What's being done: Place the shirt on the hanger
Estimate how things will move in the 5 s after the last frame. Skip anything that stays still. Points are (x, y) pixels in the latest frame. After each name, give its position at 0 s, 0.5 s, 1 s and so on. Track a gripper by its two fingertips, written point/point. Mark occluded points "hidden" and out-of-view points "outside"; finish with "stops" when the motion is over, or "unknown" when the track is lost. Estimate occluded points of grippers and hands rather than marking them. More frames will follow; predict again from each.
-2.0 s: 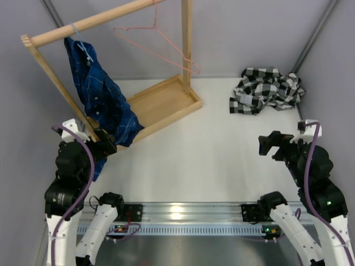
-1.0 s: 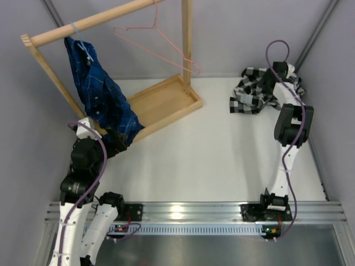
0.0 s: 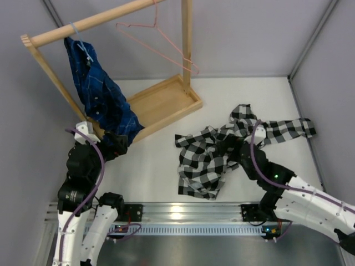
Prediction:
black and white checkered shirt: (223, 152) (223, 152) (221, 151) (212, 153) (207, 159) (207, 160) (208, 160) (209, 157) (210, 156) (210, 160) (210, 160)
robot's left gripper: (107, 142)/(125, 136) (108, 142)/(127, 136) (112, 141)/(131, 136) (112, 141)/(131, 136) (111, 141)/(130, 137) (116, 141)/(134, 137) (120, 141)/(138, 138) (132, 138)/(147, 138) (166, 112)/(177, 124) (199, 133)/(208, 153) (214, 132)/(218, 145)
robot's right gripper: (218, 142)/(237, 145) (229, 125)/(248, 126) (227, 133)/(228, 133) (228, 119)/(228, 118) (230, 148)/(244, 147) (203, 172)/(216, 165) (205, 170)/(212, 168) (212, 136)/(212, 136) (208, 128)/(208, 127) (215, 140)/(216, 140) (216, 146)/(216, 145)

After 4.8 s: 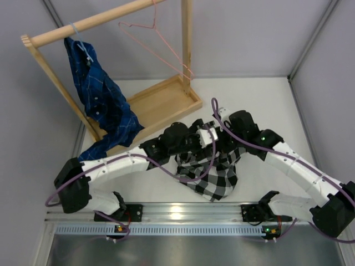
black and white checkered shirt: (210, 160) (210, 160) (210, 160) (208, 159) (207, 157) (202, 129) (204, 127) (210, 143) (211, 145) stops
robot's left gripper: (208, 131)/(214, 150) (212, 134)/(216, 147) (210, 142)/(210, 142) (205, 130)/(205, 131) (198, 118)/(198, 118) (174, 102)/(174, 102) (158, 103)/(159, 103) (186, 145)/(186, 145) (186, 138)/(186, 138) (182, 135)/(182, 135) (174, 134)/(189, 147)
robot's right gripper: (214, 147)/(214, 147) (217, 144)/(217, 144) (214, 146)/(215, 146) (213, 157)/(226, 154) (209, 168)/(224, 164) (214, 140)/(215, 140) (226, 94)/(227, 94) (220, 134)/(233, 132) (206, 170)/(215, 164) (209, 146)/(209, 146) (215, 127)/(215, 127)

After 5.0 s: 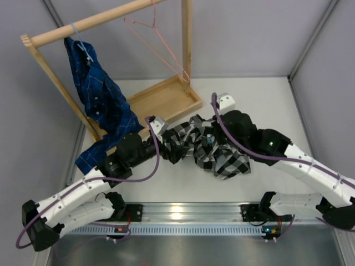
pink wire hanger: (156, 39) (158, 38) (156, 39) (157, 37) (158, 37) (157, 37) (156, 38) (158, 36) (155, 31) (162, 32) (212, 99)
robot's left gripper: (174, 133)/(189, 146) (188, 141)/(192, 147) (193, 142)/(197, 147) (194, 145)/(194, 145) (176, 146)/(176, 146) (173, 151)/(173, 151) (176, 156)/(176, 156) (177, 157)/(177, 157) (177, 158)/(177, 158) (177, 158)/(177, 158) (181, 138)/(181, 138)
robot's right gripper: (215, 128)/(215, 128) (219, 132)/(219, 132) (220, 136)/(220, 136) (218, 137)/(223, 134) (197, 103)/(213, 93) (175, 64)/(185, 58) (176, 61)/(179, 59) (173, 59)/(173, 58) (167, 54)/(167, 54) (175, 53)/(175, 53) (223, 114)/(224, 113)

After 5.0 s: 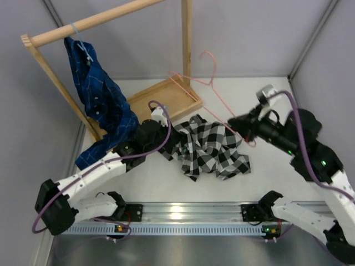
black and white checkered shirt: (207, 148) (202, 146) (202, 146) (202, 146) (201, 148) (198, 154) (198, 150) (198, 144) (193, 154) (192, 158) (192, 159)
pink wire hanger: (212, 100) (236, 156) (237, 151) (235, 143) (216, 146) (205, 143) (214, 140) (218, 137) (215, 146) (213, 156) (212, 158)
robot's left gripper: (182, 136)/(182, 136) (189, 122)/(189, 122) (195, 124)/(195, 124) (197, 129)/(197, 129) (199, 137)/(199, 137) (195, 136)/(195, 136) (203, 136)/(207, 141) (183, 102)/(200, 126) (204, 115)/(203, 142) (205, 140)/(201, 156) (204, 149)/(200, 159)
robot's right gripper: (228, 120)/(228, 120) (253, 177)/(254, 176) (250, 170)/(250, 170) (251, 158)/(251, 158) (227, 165)/(228, 165) (219, 156)/(219, 156) (222, 155)/(222, 154) (229, 153)/(229, 153) (226, 161)/(226, 161) (225, 170)/(226, 169) (227, 172)/(227, 172)

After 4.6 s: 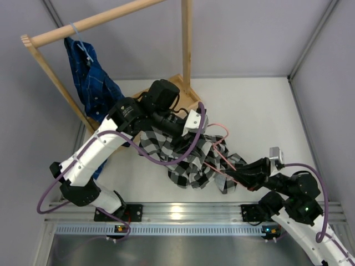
pink wire hanger: (212, 157) (212, 158) (212, 159) (212, 161) (212, 158) (211, 159) (211, 159) (211, 158) (209, 152) (207, 137) (205, 121)
robot's left gripper: (205, 143)/(201, 156) (204, 149)/(200, 159) (205, 142)/(200, 159) (205, 138)/(198, 162) (203, 145)/(200, 155) (204, 132)/(199, 157) (201, 133)/(195, 160) (204, 139)/(199, 156) (202, 149)/(201, 150) (201, 144)/(201, 146) (198, 120)/(198, 121)
robot's right gripper: (226, 170)/(226, 170) (228, 172)/(228, 172) (228, 172)/(228, 172) (229, 173)/(229, 173) (228, 171)/(228, 171) (229, 171)/(229, 170) (230, 170)/(230, 169) (229, 169)/(229, 169) (227, 167)/(227, 167) (233, 168)/(243, 146) (227, 154)/(235, 145)

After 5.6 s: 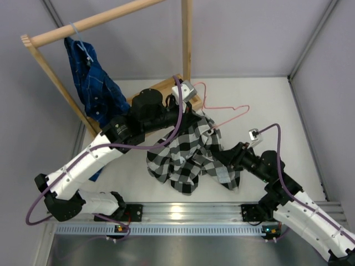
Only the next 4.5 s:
black and white checkered shirt: (192, 154) (193, 152) (193, 153) (193, 156) (193, 157) (191, 148) (192, 140) (196, 150) (201, 163) (204, 167)
pink wire hanger: (206, 116) (205, 115) (202, 118) (193, 129) (187, 138) (191, 121) (206, 101) (218, 120) (222, 145) (225, 153)
robot's left gripper: (200, 116)/(200, 117) (201, 114)/(202, 115) (200, 118)/(201, 118) (184, 129)/(185, 130) (177, 141)/(178, 142) (179, 121)/(180, 122) (206, 101)/(207, 101) (211, 114)/(211, 115) (221, 147)/(220, 148) (222, 147)/(222, 148)
robot's right gripper: (214, 153)/(218, 153) (215, 151)/(217, 152) (223, 138)/(223, 138) (233, 123)/(234, 123) (233, 117)/(233, 117) (231, 108)/(231, 108) (217, 129)/(220, 129) (242, 149)/(254, 132) (221, 133)/(228, 119) (223, 133)/(223, 133)

